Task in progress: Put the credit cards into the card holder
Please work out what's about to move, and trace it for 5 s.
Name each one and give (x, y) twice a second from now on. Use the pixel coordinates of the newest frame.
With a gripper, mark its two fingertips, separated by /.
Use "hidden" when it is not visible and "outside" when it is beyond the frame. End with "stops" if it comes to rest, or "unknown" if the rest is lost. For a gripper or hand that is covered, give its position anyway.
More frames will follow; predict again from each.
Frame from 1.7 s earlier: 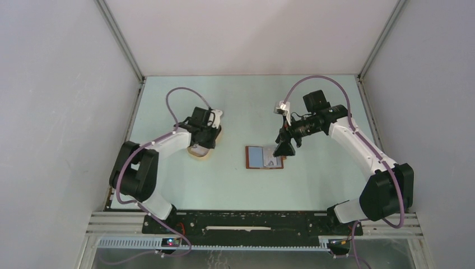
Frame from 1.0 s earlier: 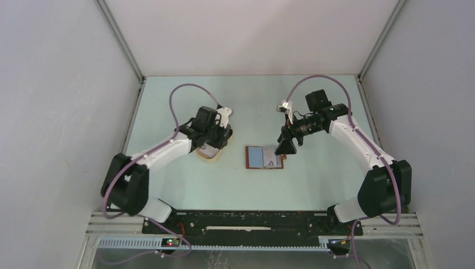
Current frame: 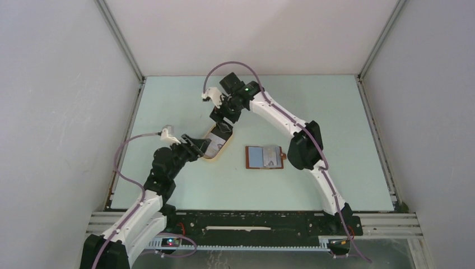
robot's left gripper: (201, 143)/(209, 140) (199, 143)/(207, 140) (199, 146)/(206, 142) (199, 147)/(206, 144) (199, 148)/(206, 144) (200, 148)/(207, 144) (200, 148)/(207, 144) (204, 151)/(210, 146) (207, 153)/(213, 147) (211, 150)/(216, 144) (212, 148)/(217, 143)
robot's right gripper: (224, 130)/(230, 117) (224, 127)/(230, 117) (223, 127)/(226, 121) (221, 129)/(223, 125) (221, 129)/(223, 125) (221, 134)/(224, 130) (222, 131)/(223, 130) (223, 132)/(224, 130) stops

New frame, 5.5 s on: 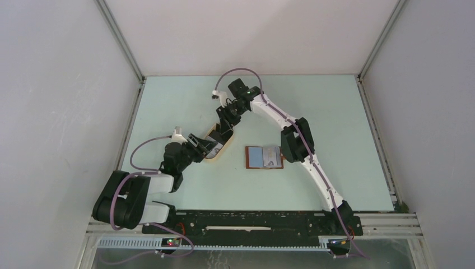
white credit card: hidden hidden hidden hidden (226, 127) (226, 126) (226, 124) (228, 122) (233, 117) (240, 120) (252, 138)
robot's left gripper: (212, 147)/(216, 142) (211, 146)/(216, 141) (209, 145)/(214, 140) (209, 146)/(214, 141) (209, 146)/(214, 141) (209, 146)/(214, 141) (208, 146)/(213, 140) (208, 145)/(213, 140) (205, 142)/(211, 138) (207, 142)/(213, 142) (228, 153)/(230, 157)
robot's right gripper: (222, 133)/(225, 130) (225, 129)/(225, 129) (225, 127)/(225, 127) (223, 127)/(224, 127) (224, 126)/(225, 126) (225, 125)/(226, 125) (227, 124)/(227, 124) (228, 119)/(228, 119) (231, 112)/(231, 112) (242, 121)/(242, 121) (259, 144)/(259, 144)

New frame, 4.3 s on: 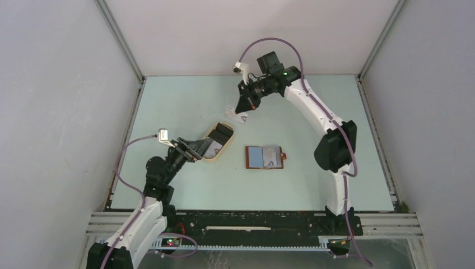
white credit card: (237, 114) (248, 132) (255, 144) (255, 143) (251, 144) (249, 157) (254, 169) (257, 171) (260, 166) (266, 157) (269, 153)
robot's left gripper: (204, 141)/(211, 139) (225, 151)/(228, 157) (236, 152)/(238, 153) (248, 141)/(249, 141) (250, 143)/(250, 143) (241, 157)/(241, 157) (252, 165)/(252, 165) (255, 167)/(255, 167) (246, 155)/(251, 160) (244, 160)/(245, 160) (252, 159)/(252, 159)
robot's right gripper: (237, 111)/(237, 111) (254, 145)/(254, 145) (259, 141)/(259, 141) (258, 139)/(258, 139) (259, 143)/(259, 140) (270, 148)/(272, 136) (267, 162)/(267, 150) (261, 164)/(261, 160) (263, 159)/(263, 159) (274, 142)/(274, 142) (274, 145)/(274, 145)

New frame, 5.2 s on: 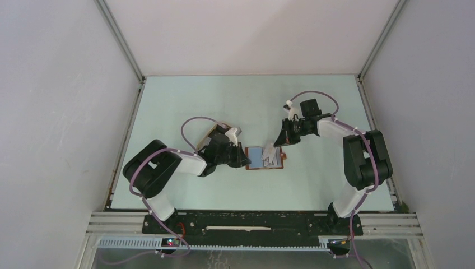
robot's right gripper: (275, 145)/(275, 145) (274, 146)/(274, 146) (271, 150)/(271, 150) (269, 151)/(269, 151) (267, 151)/(267, 151) (268, 151)/(268, 151) (268, 151)/(268, 151) (269, 152)/(269, 152) (267, 152)/(267, 152) (263, 151)/(267, 152) (270, 147)/(272, 146)

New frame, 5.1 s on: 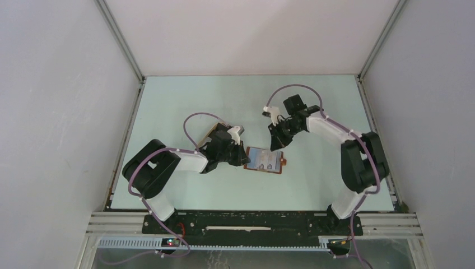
robot's left gripper: (249, 160)/(249, 160) (250, 160)/(250, 160) (251, 161)/(251, 161) (251, 161)/(252, 161) (246, 158)/(250, 158) (242, 159)/(250, 159) (245, 159)/(252, 159) (249, 160)/(254, 160) (250, 161)/(255, 161) (245, 159)/(251, 161) (235, 154)/(249, 161)
robot's right gripper: (271, 150)/(271, 149) (271, 161)/(271, 161) (269, 159)/(269, 159) (265, 158)/(265, 158) (268, 147)/(268, 147) (266, 158)/(271, 157) (262, 156)/(269, 159) (259, 154)/(266, 157) (260, 152)/(266, 154) (268, 151)/(271, 144) (270, 158)/(271, 150)

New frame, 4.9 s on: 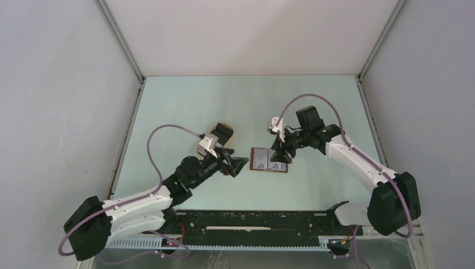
white credit card: (260, 159) (260, 159) (260, 159) (261, 159) (262, 158) (263, 159) (264, 159) (267, 158) (270, 158) (272, 158) hidden
robot's left gripper: (234, 150)/(247, 158) (244, 165)/(250, 166) (248, 163)/(255, 163) (250, 161)/(257, 161) (254, 161)/(258, 161) (255, 161)/(259, 161) (258, 161)/(261, 161) (262, 161)/(264, 161) (265, 158)/(267, 158) (267, 156)/(270, 156) (270, 157)/(272, 156)
robot's right gripper: (271, 159)/(272, 149) (265, 155)/(265, 155) (268, 159)/(268, 159) (269, 159)/(269, 159) (269, 159)/(269, 159) (269, 159)/(269, 159) (270, 160)/(270, 160) (271, 159)/(271, 159) (270, 157)/(271, 156) (271, 151)/(275, 149) (271, 146)/(277, 145)

